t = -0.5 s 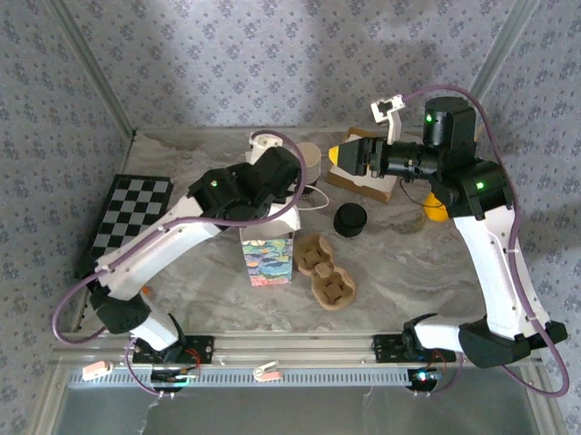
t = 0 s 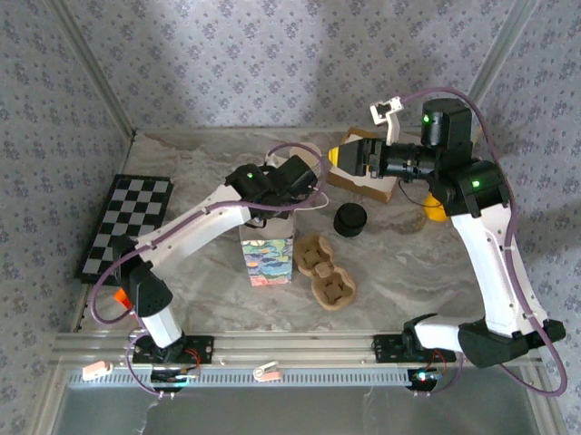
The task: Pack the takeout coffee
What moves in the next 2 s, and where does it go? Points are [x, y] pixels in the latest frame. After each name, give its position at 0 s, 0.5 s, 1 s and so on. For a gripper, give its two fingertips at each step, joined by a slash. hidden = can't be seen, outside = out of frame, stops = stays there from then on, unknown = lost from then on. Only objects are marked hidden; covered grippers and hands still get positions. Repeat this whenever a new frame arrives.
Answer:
robot's left gripper: [260, 196]/[270, 199] [264, 203]/[274, 206] [217, 162]/[246, 164] [127, 249]/[159, 234] [157, 221]/[189, 215]
robot's right gripper: [331, 154]/[343, 154] [337, 154]/[350, 155] [374, 186]/[407, 194] [396, 221]/[429, 226] [388, 214]/[419, 215]

